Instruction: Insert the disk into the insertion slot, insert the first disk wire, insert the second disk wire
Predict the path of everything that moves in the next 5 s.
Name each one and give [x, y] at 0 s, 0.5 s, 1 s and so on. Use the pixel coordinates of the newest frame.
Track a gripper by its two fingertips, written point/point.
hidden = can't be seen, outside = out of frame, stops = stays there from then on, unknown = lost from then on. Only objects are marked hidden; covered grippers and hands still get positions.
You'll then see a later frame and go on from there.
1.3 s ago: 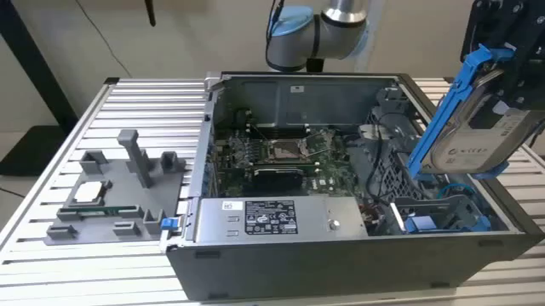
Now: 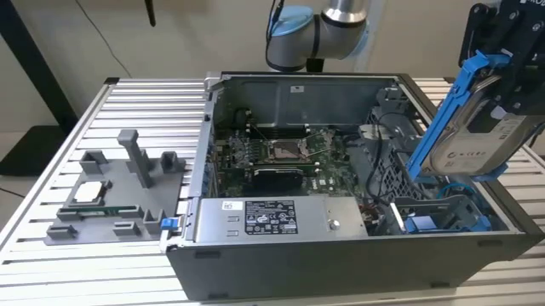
hard disk in blue caddy: [485, 122] [485, 123] [484, 125] [483, 126] [482, 128] [480, 131] [479, 135] [477, 138] [475, 142] [474, 145] [473, 149]
gripper: [470, 124]/[470, 124] [469, 126]/[469, 126] [468, 127]/[468, 127] [467, 128]/[467, 128] [466, 130]/[466, 130] [465, 133]/[465, 133] [463, 137]/[463, 137] [461, 140]/[461, 140] [459, 143]/[459, 143] [457, 147]/[457, 147] [455, 149]/[455, 149]

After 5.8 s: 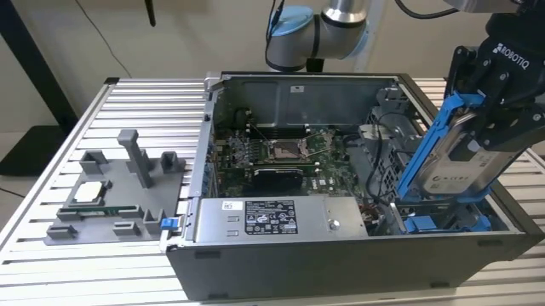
hard disk in blue caddy: [470, 152] [470, 154] [469, 156] [470, 158] [470, 160] [470, 162] [469, 165] [467, 168] [464, 173] [461, 179] [459, 184]
gripper: [452, 153]/[452, 153] [451, 154]/[451, 154] [451, 155]/[451, 155] [450, 157]/[450, 157] [451, 159]/[451, 159] [452, 162]/[452, 162] [451, 165]/[451, 165] [450, 168]/[450, 168] [448, 172]/[448, 172] [445, 177]/[445, 177] [442, 181]/[442, 181]

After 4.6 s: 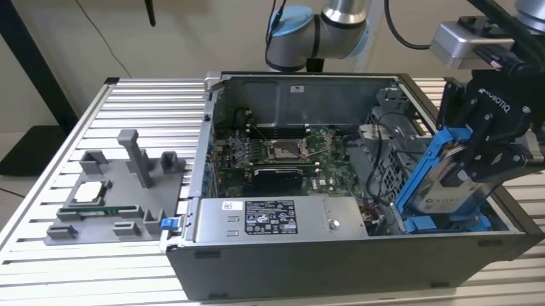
hard disk in blue caddy: [461, 180] [459, 184] [456, 188] [455, 190] [455, 191] [454, 192] [454, 193] [453, 194] [443, 208] [422, 237] [422, 237]
gripper: [445, 177]/[445, 177] [441, 182]/[441, 182] [438, 186]/[438, 186] [437, 189]/[437, 189] [436, 189]/[436, 189] [436, 189]/[436, 189] [435, 191]/[435, 191] [435, 191]/[435, 191] [425, 160]/[458, 213] stops

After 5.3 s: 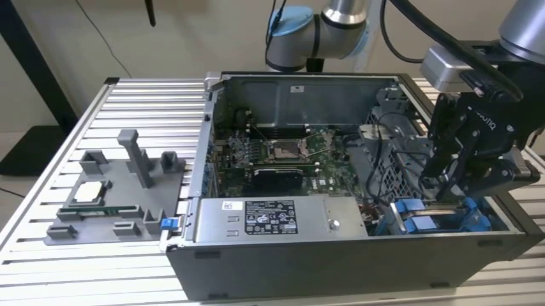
gripper: [427, 157]/[460, 210] [430, 151]/[464, 204] [430, 146]/[465, 198] [431, 141]/[464, 192] [430, 135]/[461, 185] [429, 131]/[460, 181] [428, 131]/[457, 180] [425, 131]/[454, 179] stops

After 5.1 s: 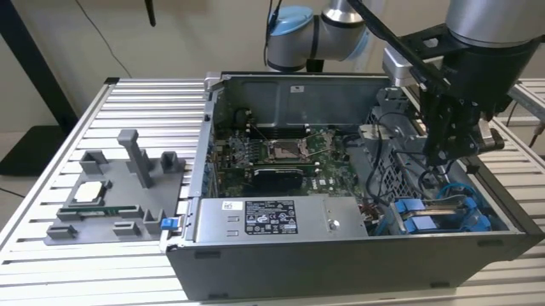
gripper: [422, 130]/[453, 178] [423, 131]/[455, 178] [423, 131]/[455, 178] [435, 159]/[435, 159] [435, 159]/[435, 159] [435, 160]/[435, 160] [436, 163]/[436, 163] [437, 166]/[437, 166] [439, 169]/[439, 169] [440, 172]/[440, 172] [441, 174]/[441, 174]

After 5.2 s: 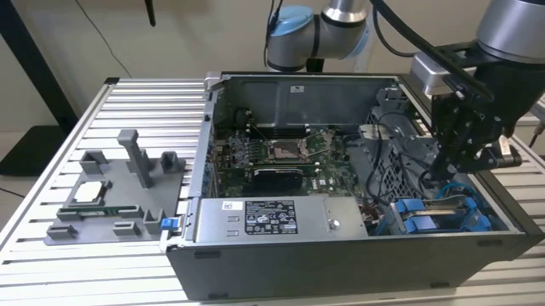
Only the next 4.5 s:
gripper: [441, 175]/[441, 175] [441, 177]/[441, 177] [442, 178]/[442, 178] [443, 180]/[443, 180] [443, 180]/[443, 180] [444, 181]/[444, 181] [446, 184]/[446, 184] [447, 186]/[447, 186] stops

